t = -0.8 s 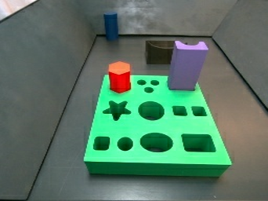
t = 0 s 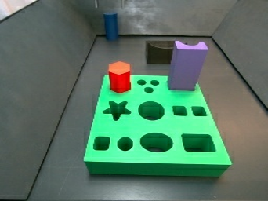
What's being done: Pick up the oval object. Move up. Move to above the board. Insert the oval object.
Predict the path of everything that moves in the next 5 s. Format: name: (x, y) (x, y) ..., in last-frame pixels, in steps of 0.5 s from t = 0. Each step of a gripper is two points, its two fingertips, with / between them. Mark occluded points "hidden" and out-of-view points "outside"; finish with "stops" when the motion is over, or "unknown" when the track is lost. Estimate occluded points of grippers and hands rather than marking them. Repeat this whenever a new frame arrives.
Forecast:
blue oval peg: (111, 26) (111, 26) (111, 26) (111, 26) (107, 26) (107, 26) (107, 22) (107, 14) (107, 6) (107, 2) hidden
gripper: (122, 8)/(100, 8) (124, 13)/(103, 14) (118, 20)/(97, 21) (118, 24)/(98, 26) (112, 25)/(103, 25) (112, 24)/(103, 25) (112, 19)/(103, 20) (112, 12)/(103, 13) outside outside outside

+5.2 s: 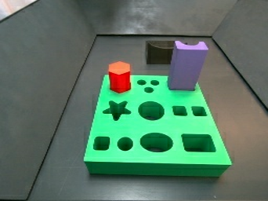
blue oval peg: hidden hidden hidden hidden hidden hidden (139, 6) (158, 45) (165, 65) (163, 87) (160, 118)
gripper: outside outside outside outside outside outside outside (175, 44)/(148, 44) (180, 67)/(152, 67) (173, 93)/(146, 92) (172, 118)/(146, 117)

